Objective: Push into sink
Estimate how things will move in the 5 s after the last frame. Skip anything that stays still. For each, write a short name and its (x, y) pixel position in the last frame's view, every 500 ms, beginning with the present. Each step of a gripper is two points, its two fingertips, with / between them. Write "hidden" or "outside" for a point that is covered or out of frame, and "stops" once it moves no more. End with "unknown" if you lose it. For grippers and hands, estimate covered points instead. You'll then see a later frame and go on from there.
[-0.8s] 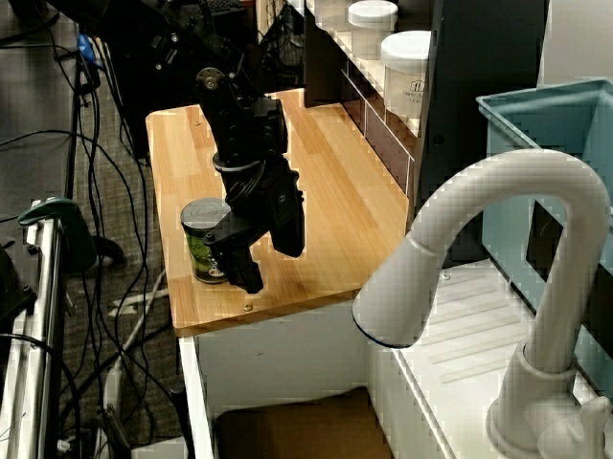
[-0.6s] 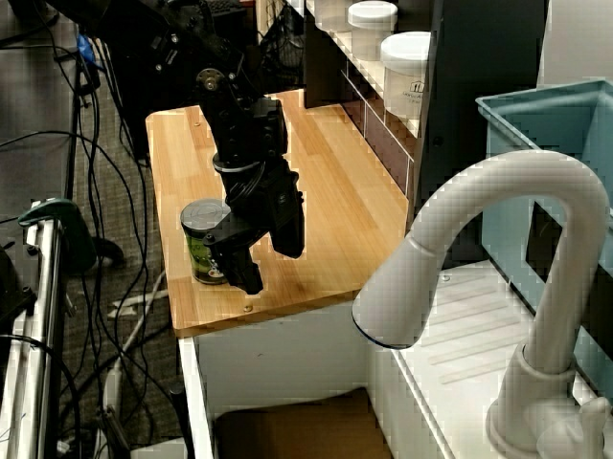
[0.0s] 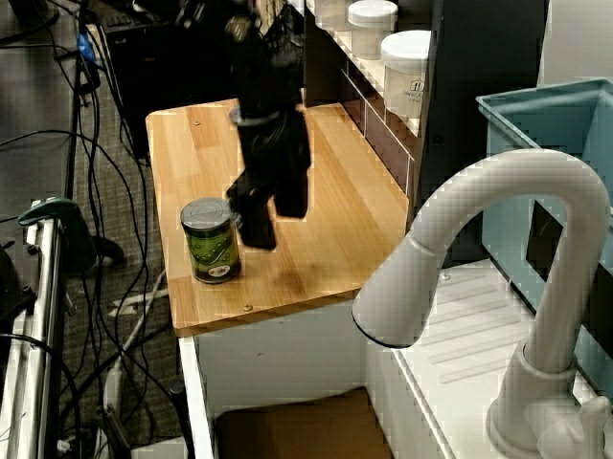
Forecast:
green tin can: (211, 241) (211, 241) (211, 241) (211, 241) (211, 241) (211, 241) (211, 241) (211, 241) (211, 241) (211, 241) (231, 250)
black robot gripper: (262, 247)/(293, 215) (246, 180)/(268, 152) (204, 135)/(217, 110) (182, 107)/(191, 84) (171, 100)/(186, 76) (155, 112)/(180, 89) (139, 133)/(168, 108) (136, 156)/(170, 131) (147, 190)/(184, 163) (169, 245)/(205, 212) (198, 273)/(235, 239)

